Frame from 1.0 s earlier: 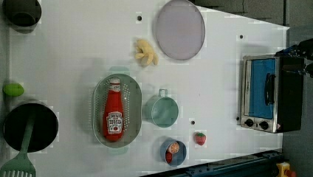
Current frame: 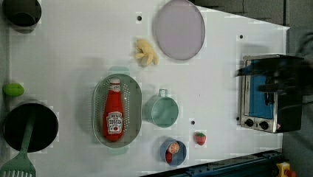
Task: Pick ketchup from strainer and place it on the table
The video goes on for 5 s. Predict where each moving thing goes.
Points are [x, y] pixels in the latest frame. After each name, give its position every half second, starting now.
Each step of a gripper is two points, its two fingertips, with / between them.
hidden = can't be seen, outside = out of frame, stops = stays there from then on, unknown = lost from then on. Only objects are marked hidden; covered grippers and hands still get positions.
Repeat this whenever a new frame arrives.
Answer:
red ketchup bottle: [113, 112] [113, 112] [113, 112] [113, 112] [113, 112] [114, 112] [123, 107] [137, 98] [173, 73] [224, 51] [246, 60]
black robot gripper: [235, 74]/[258, 88] [156, 117]/[160, 118] [119, 134]/[125, 137] [112, 128]/[122, 129] [106, 122]/[121, 123] [105, 120]/[122, 120] [113, 116]/[129, 117] [125, 109]/[142, 112] [160, 83]/[178, 87] [212, 58]/[230, 64] [236, 64]/[253, 70]

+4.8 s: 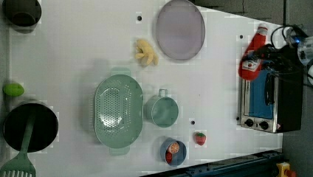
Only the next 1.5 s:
red ketchup bottle: [253, 55] [235, 69] [217, 81] [202, 85]
black robot gripper: [243, 58]/[261, 66] [225, 72]/[241, 76] [209, 85]/[222, 86] [202, 84]/[215, 83]

